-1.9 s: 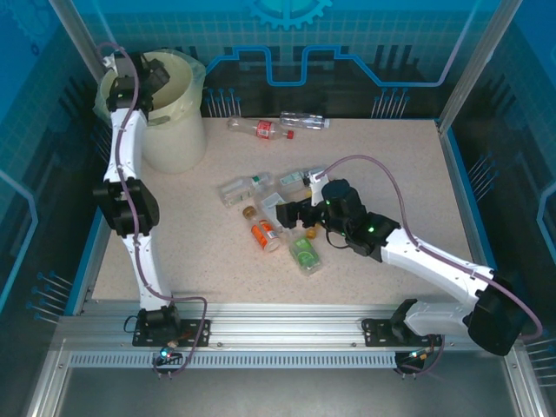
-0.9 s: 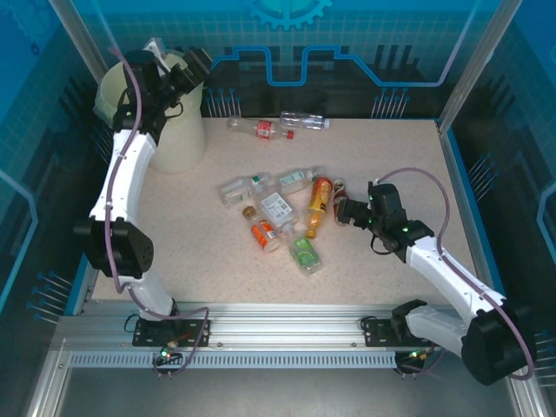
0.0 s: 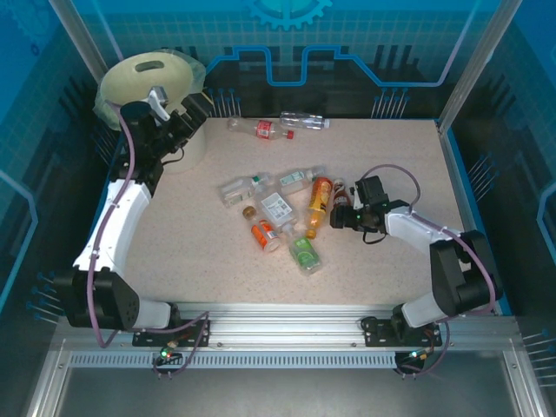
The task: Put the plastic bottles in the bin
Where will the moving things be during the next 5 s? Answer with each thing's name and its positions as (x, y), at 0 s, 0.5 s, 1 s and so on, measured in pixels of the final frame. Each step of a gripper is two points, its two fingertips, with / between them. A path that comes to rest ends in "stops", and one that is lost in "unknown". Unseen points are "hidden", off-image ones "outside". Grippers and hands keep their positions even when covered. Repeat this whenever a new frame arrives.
brown coffee bottle: (341, 202) (341, 202) (344, 199) (339, 192) (319, 182) (301, 174) (292, 174) (289, 175) (273, 172) (251, 166) (225, 141)
robot's left gripper: (194, 120)/(209, 101) (196, 140)/(213, 121) (211, 158)/(227, 141) (231, 164)/(249, 151) (246, 165)/(265, 155) (274, 171)/(290, 160) (292, 172)/(304, 167) (293, 172)/(301, 169) (280, 168)/(288, 164) (253, 162)/(262, 157) (223, 130)/(232, 125)
robot's right gripper: (335, 220)/(358, 222) (332, 214)/(352, 216) (336, 215)/(352, 217) (341, 207)/(357, 209) (322, 200)/(337, 199) (296, 194)/(310, 191) (287, 196)/(299, 194) (284, 197)/(299, 193) (285, 202)/(307, 192) (295, 198)/(321, 186) (302, 194)/(330, 183)

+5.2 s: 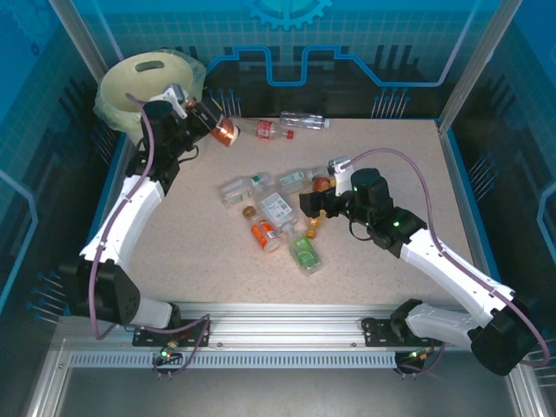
brown coffee bottle: (214, 123) (192, 96) (154, 83) (153, 92) (152, 102) (151, 108) hidden (151, 108) stops
robot's left gripper: (207, 112)/(216, 105) (181, 88)/(188, 78) (140, 81)/(144, 67) (131, 96)/(136, 71) (129, 96)/(134, 67) (142, 92)/(155, 61) (195, 99)/(228, 97) (237, 155)/(260, 170) (234, 169)/(254, 186) (221, 174)/(241, 188) (226, 184)/(242, 194)

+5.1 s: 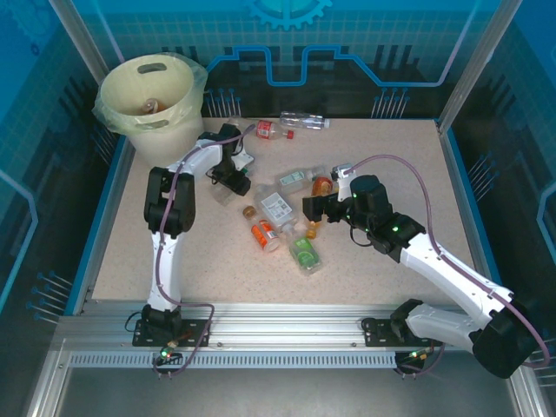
clear bottle with green neck ring: (232, 185) (233, 177) (235, 159) (239, 107) (190, 54) (151, 57) (151, 74) (160, 90) (167, 102) (166, 104) hidden
robot's left gripper: (228, 184)/(242, 193) (230, 178)/(242, 185) (234, 161)/(247, 166) (240, 114)/(254, 117) (188, 52)/(202, 44) (144, 60)/(149, 44) (138, 69)/(137, 47) (139, 75)/(137, 46) (138, 72)/(135, 39) (159, 81)/(160, 49) (162, 89)/(174, 62)
robot's right gripper: (306, 199)/(335, 191) (306, 199)/(334, 191) (303, 199)/(330, 189) (300, 197)/(327, 187) (300, 198)/(326, 187) (301, 198)/(328, 188) (302, 198)/(328, 188) (304, 197)/(331, 187) (305, 196)/(333, 187) (310, 207)/(338, 202) (301, 241)/(327, 231)

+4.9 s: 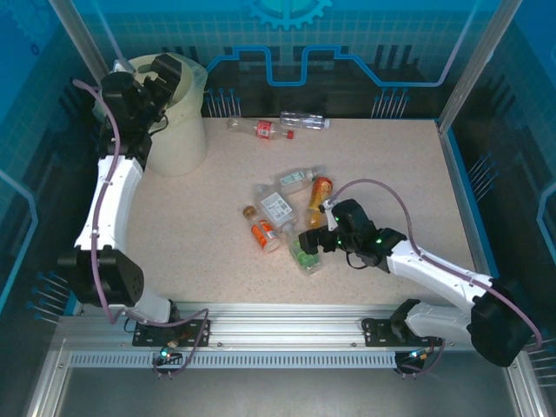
green-label bottle: (303, 252) (303, 252) (302, 248) (298, 226) (298, 194) (281, 191) (277, 192) (274, 186) (260, 161) (235, 123) (210, 85)
robot's left gripper: (164, 90)/(175, 62) (169, 99)/(187, 77) (187, 102)/(211, 86) (213, 116)/(236, 104) (241, 171)/(262, 159) (263, 185)/(282, 178) (275, 187)/(286, 184) (271, 184)/(284, 180) (255, 159)/(268, 154) (239, 138)/(252, 131) (198, 78)/(211, 69)
robot's right gripper: (303, 237)/(330, 228) (293, 267)/(315, 254) (302, 270)/(316, 260) (296, 247)/(311, 237) (292, 218)/(306, 211) (274, 214)/(287, 206) (272, 218)/(284, 208) (269, 222)/(291, 202) (287, 204)/(315, 185) (309, 200)/(339, 191) (313, 197)/(344, 191)

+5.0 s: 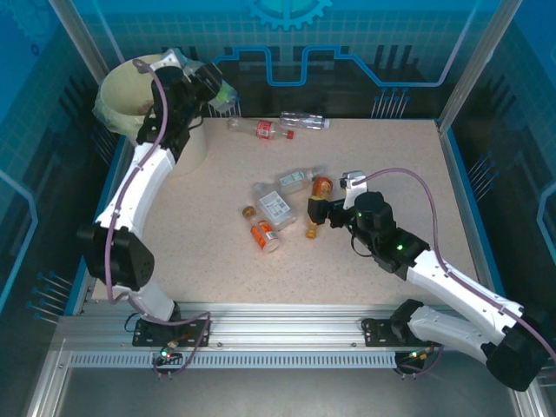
green-label bottle: (210, 85) (168, 68) hidden hidden hidden hidden hidden hidden hidden hidden hidden
yellow and red bottle with yellow cap: (318, 206) (318, 206) (318, 206) (318, 206) (318, 206) (318, 206) (318, 206) (318, 204) (319, 198) (320, 193) (314, 181)
robot's left gripper: (199, 79)/(212, 70) (156, 50)/(173, 42) (120, 76)/(137, 70) (108, 79)/(135, 72) (106, 80)/(138, 65) (155, 97)/(182, 78) (186, 138)/(208, 119) (187, 137)/(208, 118) (191, 138)/(212, 120) (218, 139)/(240, 127) (257, 144)/(278, 139)
robot's right gripper: (313, 197)/(344, 191) (315, 198)/(346, 193) (323, 199)/(354, 196) (329, 201)/(360, 199) (333, 201)/(364, 203) (321, 207)/(349, 215) (303, 205)/(329, 212) (308, 218)/(330, 222) (311, 221)/(328, 222) (313, 216)/(329, 216) (307, 200)/(322, 198)

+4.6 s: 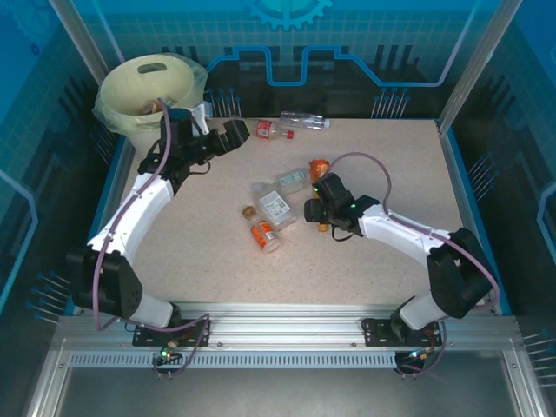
yellow and red bottle with yellow cap: (321, 192) (312, 178) (303, 173) (294, 169) (285, 166) (254, 142) (217, 113) (184, 87) (171, 86) (159, 85) (169, 86)
robot's left gripper: (225, 140)/(247, 130) (266, 147)/(285, 142) (298, 156)/(313, 157) (299, 152)/(310, 152) (284, 150)/(297, 150) (251, 141)/(264, 138) (214, 115)/(228, 110) (151, 60)/(169, 52) (138, 29)/(158, 23) (127, 53)/(146, 50) (146, 76)/(172, 73)
robot's right gripper: (311, 210)/(327, 210) (303, 198)/(318, 196) (288, 191)/(301, 189) (283, 188)/(295, 186) (277, 190)/(299, 185) (284, 193)/(311, 184) (295, 191)/(324, 183) (296, 190)/(325, 183) stops

